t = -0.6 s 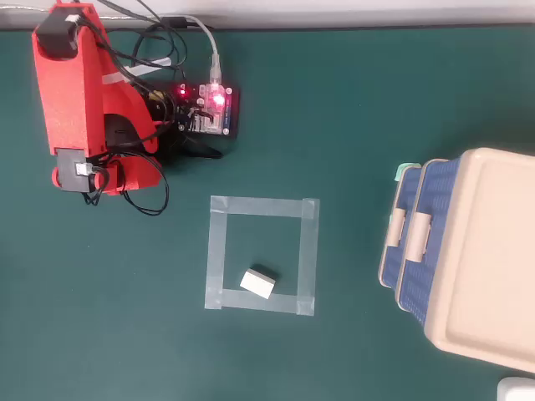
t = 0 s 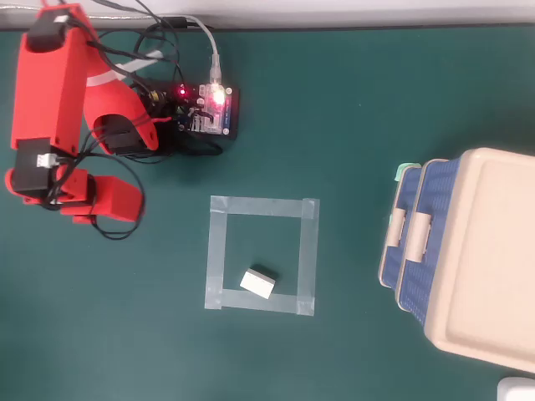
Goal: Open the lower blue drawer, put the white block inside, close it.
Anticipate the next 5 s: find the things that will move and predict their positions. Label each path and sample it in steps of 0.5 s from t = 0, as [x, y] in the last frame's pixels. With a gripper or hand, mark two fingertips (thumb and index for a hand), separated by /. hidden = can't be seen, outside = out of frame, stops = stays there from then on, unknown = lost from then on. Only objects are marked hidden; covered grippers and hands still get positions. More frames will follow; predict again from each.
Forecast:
blue drawer with beige handle: [456, 241] [456, 241] [456, 241] [456, 241] [456, 241] [405, 230] [372, 221] stops
white block: [257, 283] [257, 283] [257, 283] [257, 283] [257, 283] [257, 283] [257, 283] [257, 283] [257, 283] [257, 283] [276, 267]
human hand: outside outside outside [5, 399]/[27, 378] [16, 399]/[44, 390] outside outside outside outside outside outside
gripper: [121, 214]/[147, 211] [270, 214]/[287, 209] [350, 222]/[359, 217] [399, 222]/[407, 218] [394, 224]/[401, 222] [337, 207]/[339, 207] [283, 205]/[293, 205] [238, 284]/[251, 260] [256, 294]/[268, 273] [261, 293]/[270, 280] [241, 298]/[247, 292]

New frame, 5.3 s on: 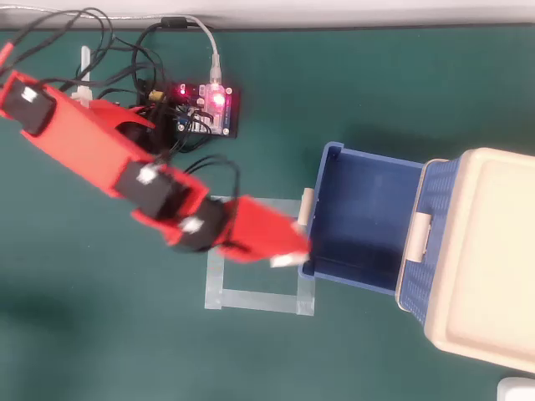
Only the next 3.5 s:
blue drawer with beige handle: [372, 221] [372, 221] [381, 224] [428, 235] [456, 241] stops
white block: [289, 256] [361, 218] [405, 195] hidden hidden hidden hidden hidden
gripper: [296, 249]/[303, 247] [338, 213]/[348, 211] [277, 207]/[297, 199] [306, 222]/[329, 218] [358, 228]/[383, 223] [129, 218]/[155, 217] [138, 173]/[160, 170] [138, 174]/[160, 170]

